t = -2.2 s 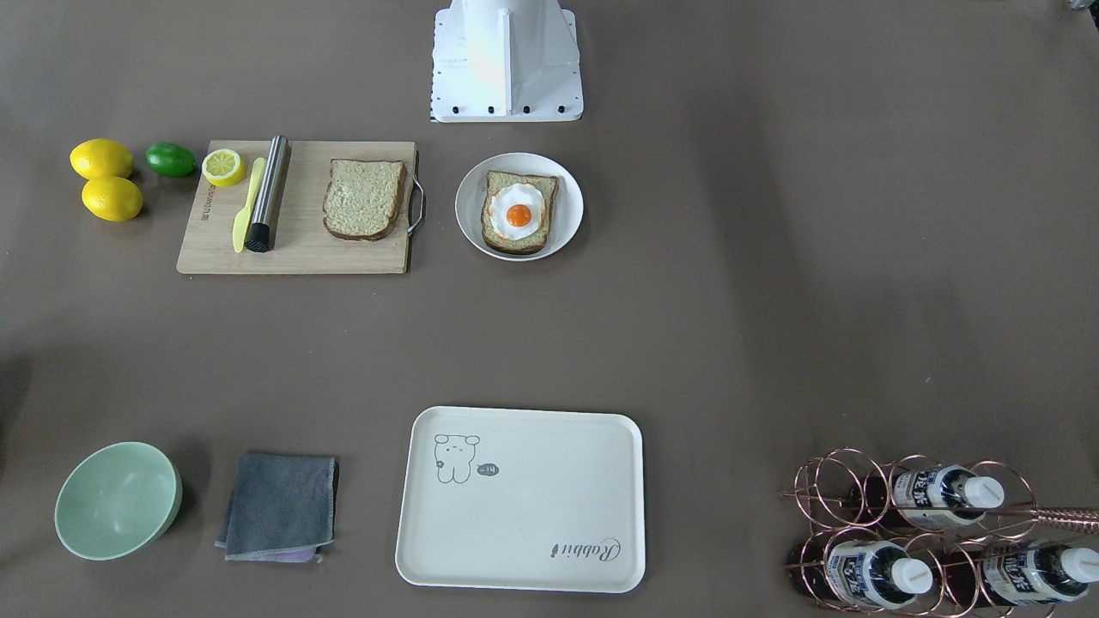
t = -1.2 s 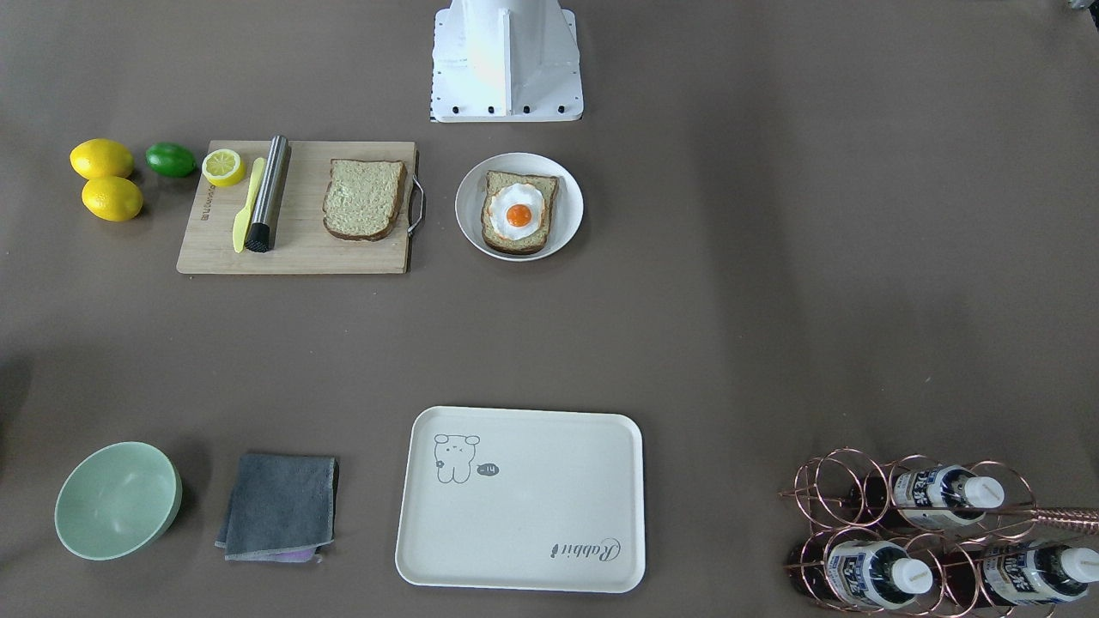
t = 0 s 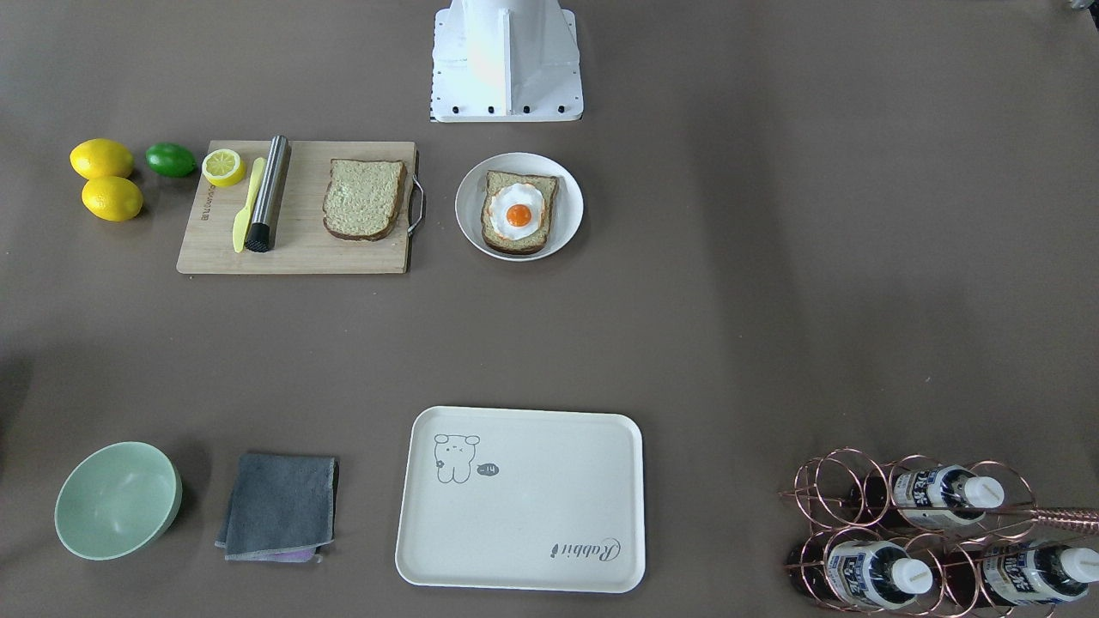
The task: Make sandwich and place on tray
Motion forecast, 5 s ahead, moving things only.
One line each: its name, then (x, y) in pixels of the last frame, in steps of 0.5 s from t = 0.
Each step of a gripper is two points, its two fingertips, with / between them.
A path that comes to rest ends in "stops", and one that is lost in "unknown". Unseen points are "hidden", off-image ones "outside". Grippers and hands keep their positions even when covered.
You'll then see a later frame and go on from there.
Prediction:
robot's right gripper: outside outside outside outside outside (157, 206)/(95, 224) (293, 201)/(240, 214) (353, 186)/(307, 194) (353, 186)/(318, 190) (352, 190)/(320, 193) (344, 193)/(323, 195)

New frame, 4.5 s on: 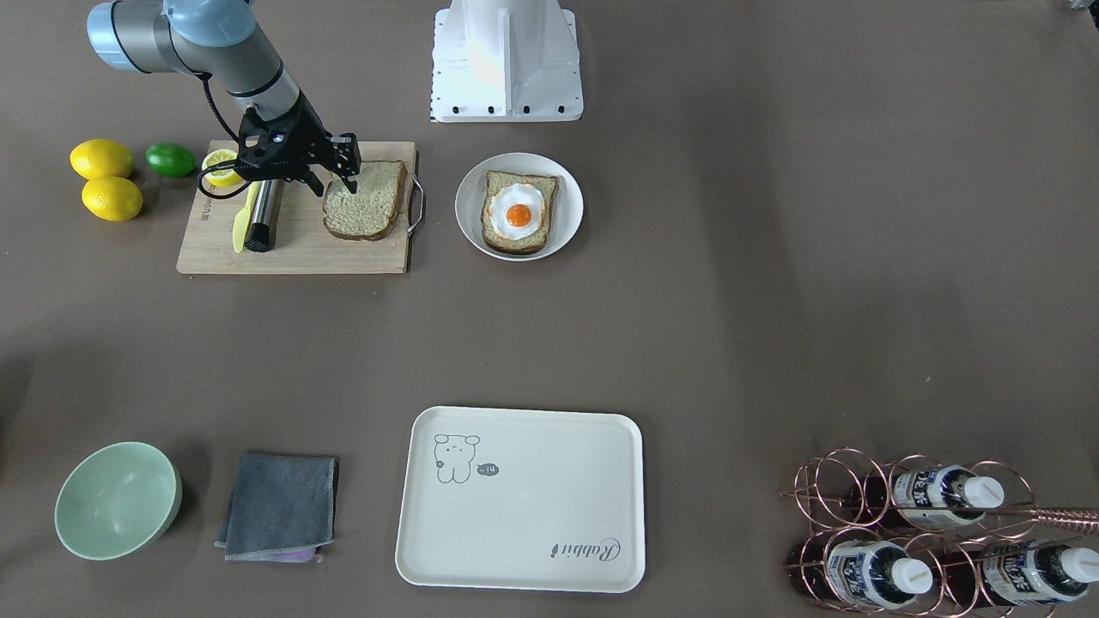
plain bread slice: (364, 199) (371, 200) (379, 201) (387, 203) (447, 192) (485, 191) (522, 191) (522, 194) stops
robot's right gripper: (352, 190)/(320, 193) (344, 193)/(322, 195) (337, 196)/(332, 196) (357, 193)/(354, 193) (418, 178)/(416, 179) (476, 163)/(473, 163) (491, 179)/(489, 179) (492, 193)/(490, 193) (494, 191)/(490, 191) (501, 189)/(482, 191) (500, 191)/(454, 196)

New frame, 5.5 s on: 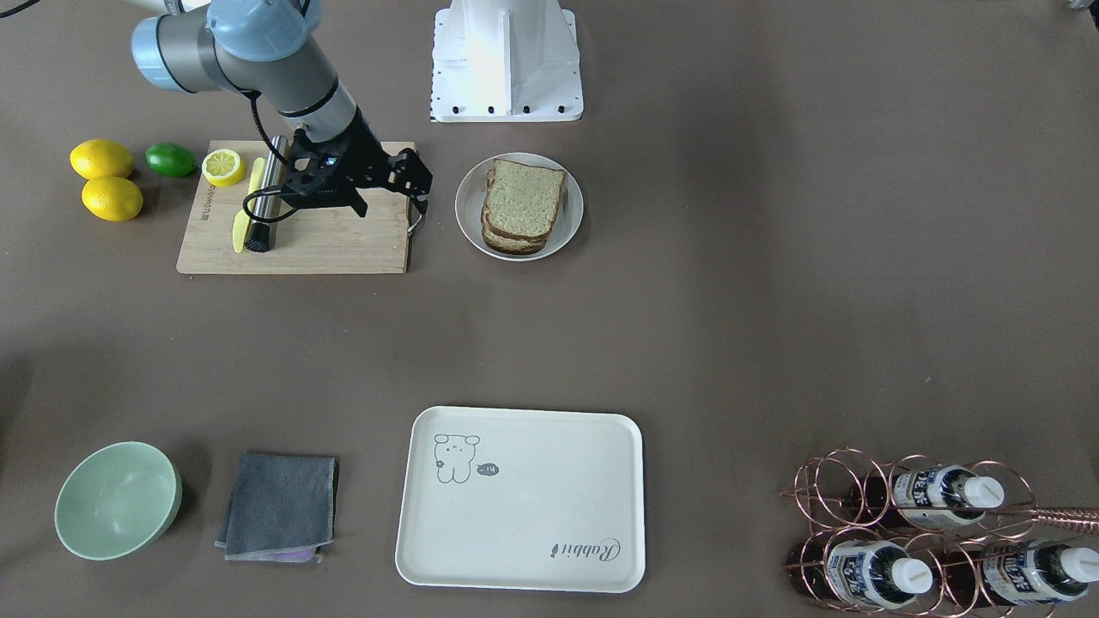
robot's left gripper: outside (1073, 110)/(1010, 101) (907, 144)/(849, 131) (775, 181)/(719, 173) (670, 199)/(616, 197) (625, 196)/(573, 194) (615, 203)/(567, 201) (608, 205)/(562, 205) (598, 209)/(558, 208) (584, 211)/(568, 210) (577, 210)/(571, 210)
robot's right gripper: (417, 210)/(362, 214) (296, 226)/(234, 231) (152, 229)/(83, 238) (47, 210)/outside (30, 207)/outside stops

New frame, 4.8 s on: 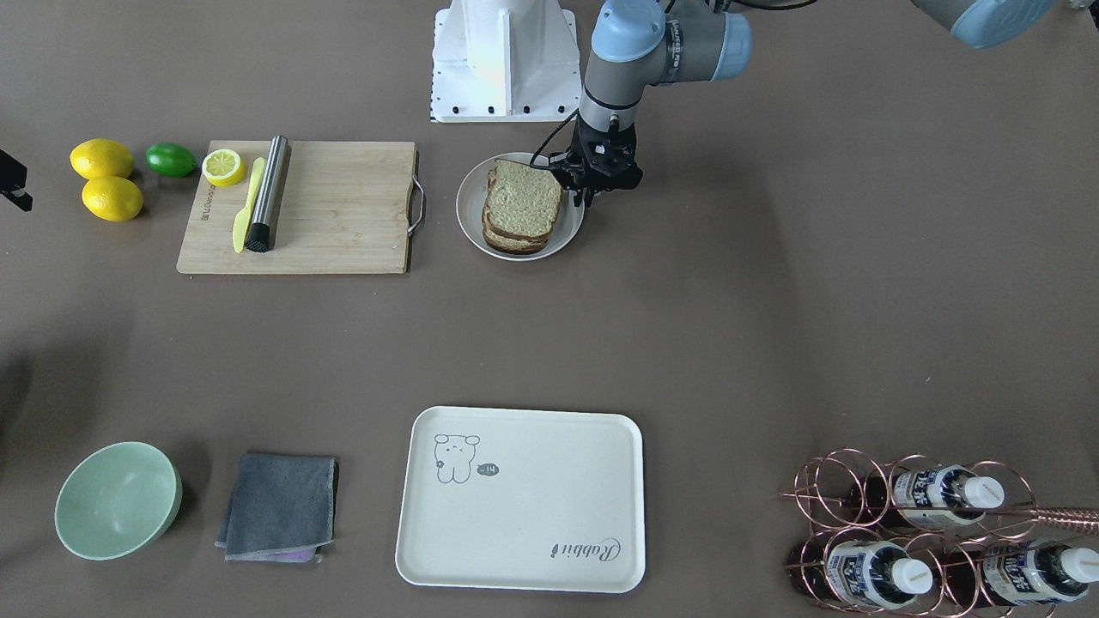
plain bread slice: (524, 201) (519, 206) (514, 211) (519, 237) (518, 318) (517, 400) (521, 455) (524, 475) (528, 482) (531, 489) (532, 491)
round white plate: (519, 206) (516, 212) (514, 217) (517, 243) (518, 322) (519, 401) (525, 456) (528, 475) (530, 482) (532, 489) (532, 491)
bread slice with fried egg: (519, 211) (515, 217) (512, 223) (515, 249) (516, 329) (517, 408) (522, 462) (526, 482) (529, 488) (532, 494) (532, 496)
robot's left gripper: (582, 211)/(569, 210) (572, 208)/(570, 208) (570, 214)/(568, 214) (576, 238)/(574, 238) (575, 301)/(573, 301) (584, 381)/(582, 381) (593, 442)/(591, 443) (601, 472)/(599, 472) (604, 479)/(602, 479) (619, 471)/(578, 476) (702, 397)/(635, 399)

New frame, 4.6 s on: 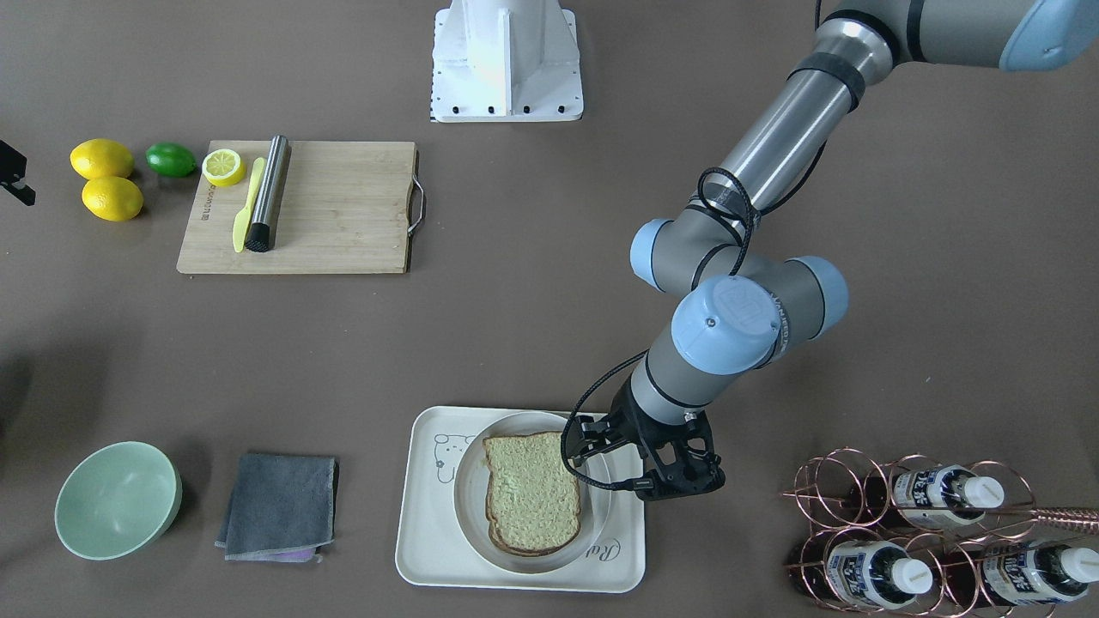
robot's left gripper: (631, 460)/(575, 467) (751, 356)/(681, 354) (923, 224)/(848, 214) outside/(1028, 120) outside outside outside outside stops
robot's right gripper: (29, 200)/outside (26, 203)/outside (16, 209)/outside outside outside outside stops

